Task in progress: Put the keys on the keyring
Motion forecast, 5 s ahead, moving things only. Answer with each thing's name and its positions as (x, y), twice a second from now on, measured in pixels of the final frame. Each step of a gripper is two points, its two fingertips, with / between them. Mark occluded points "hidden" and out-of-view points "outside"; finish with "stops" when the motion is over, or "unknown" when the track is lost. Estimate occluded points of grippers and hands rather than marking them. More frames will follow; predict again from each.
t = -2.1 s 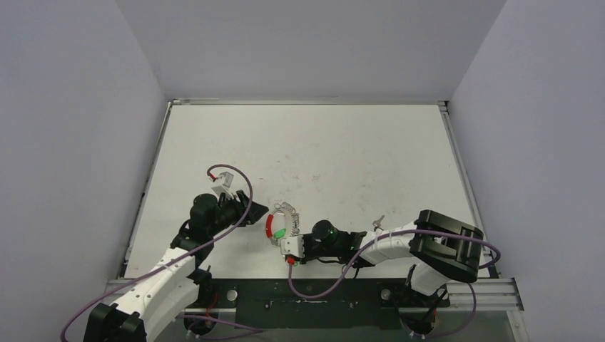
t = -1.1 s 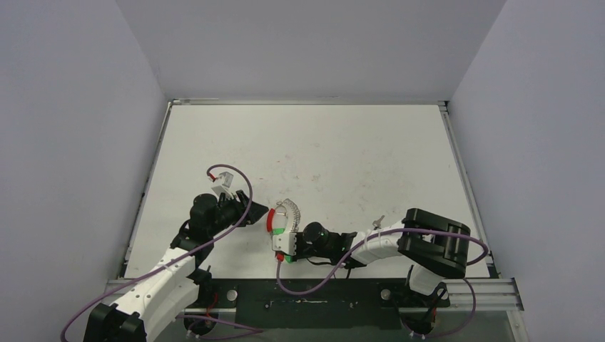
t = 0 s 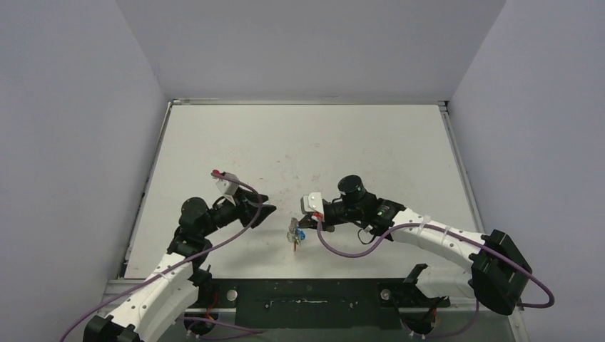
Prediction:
large keyring with red grip and coloured tags: (296, 233) (298, 236) (296, 236) (296, 233) (289, 236) (285, 242) (286, 243) (291, 240) stops
robot's left gripper: (268, 197)/(275, 206) (290, 215)/(292, 227) (295, 218)/(296, 225) (294, 220)/(294, 223) (290, 221)/(291, 224) (289, 226)/(289, 228) (288, 226)/(289, 228) (281, 223)/(285, 239) (283, 223)/(286, 236) (283, 223)/(285, 231) (280, 217)/(284, 226)
robot's right gripper: (299, 226)/(298, 223) (301, 228)/(301, 225) (297, 224)/(297, 222) (300, 223)/(300, 217) (304, 219)/(304, 204) (292, 229)/(290, 220) (290, 227)/(290, 225) (289, 227)/(288, 224) (290, 229)/(290, 227) (287, 223)/(287, 221) (287, 222)/(287, 220)

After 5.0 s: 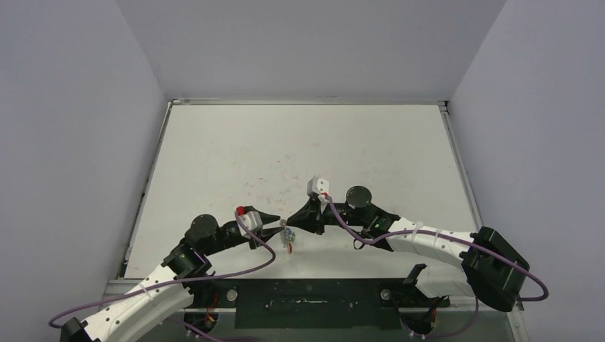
key with black tag: hidden hidden hidden hidden (379, 228) (379, 228) (380, 228) (380, 224) (381, 221) (358, 223) (335, 225)
robot's right gripper: (287, 222)/(287, 220) (287, 221)/(287, 219) (287, 221)/(288, 218) (293, 217)/(303, 187) (335, 184)/(358, 184) (372, 211)/(392, 219) (381, 225)/(389, 229) (377, 224)/(383, 227) (379, 222)/(381, 223) (363, 223)/(365, 223) (332, 220)/(344, 218)

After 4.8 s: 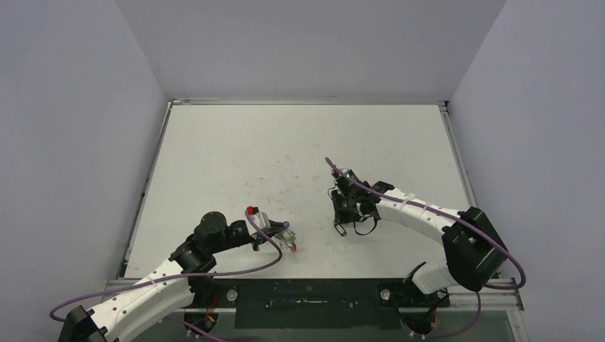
key with black tag: (339, 227) (329, 224) (329, 224) (329, 224) (329, 224) (330, 219) (331, 214) (329, 211) (322, 211) (309, 219) (297, 228)
robot's right gripper: (337, 221)/(342, 220) (327, 220)/(339, 217) (323, 213)/(334, 205) (327, 219)/(330, 209) (330, 221)/(331, 210) (330, 221)/(332, 213) (332, 216)/(332, 215) (331, 205)/(331, 203) (321, 202)/(321, 200) (305, 213)/(305, 211) (291, 226)/(291, 224)

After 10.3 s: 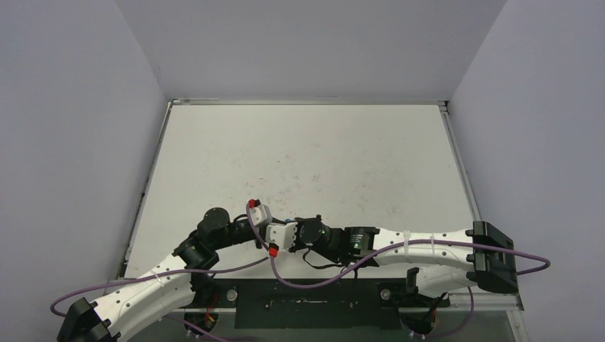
robot's right gripper: (295, 220)/(295, 218) (298, 221)/(298, 218) (304, 226)/(309, 203) (297, 231)/(296, 221) (295, 231)/(294, 225) (294, 229)/(294, 226) (296, 226)/(296, 223) (295, 226)/(295, 224) (295, 229)/(295, 225) (300, 230)/(300, 214) (293, 232)/(292, 221)

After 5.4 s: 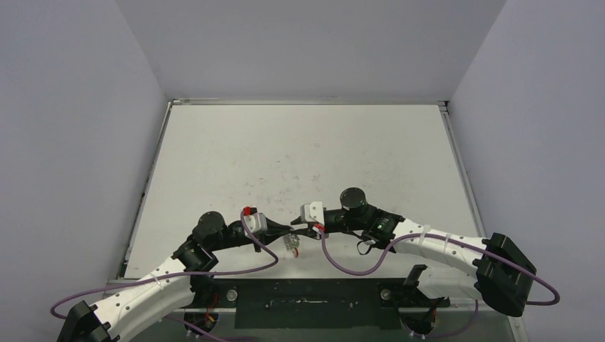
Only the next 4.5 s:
robot's right gripper: (291, 231)/(290, 223) (292, 230)/(291, 227) (297, 223)/(297, 221) (295, 227)/(295, 225) (295, 230)/(295, 228) (294, 228)/(294, 226) (294, 227)/(294, 225) (295, 229)/(297, 207) (300, 228)/(299, 210) (294, 228)/(293, 217)

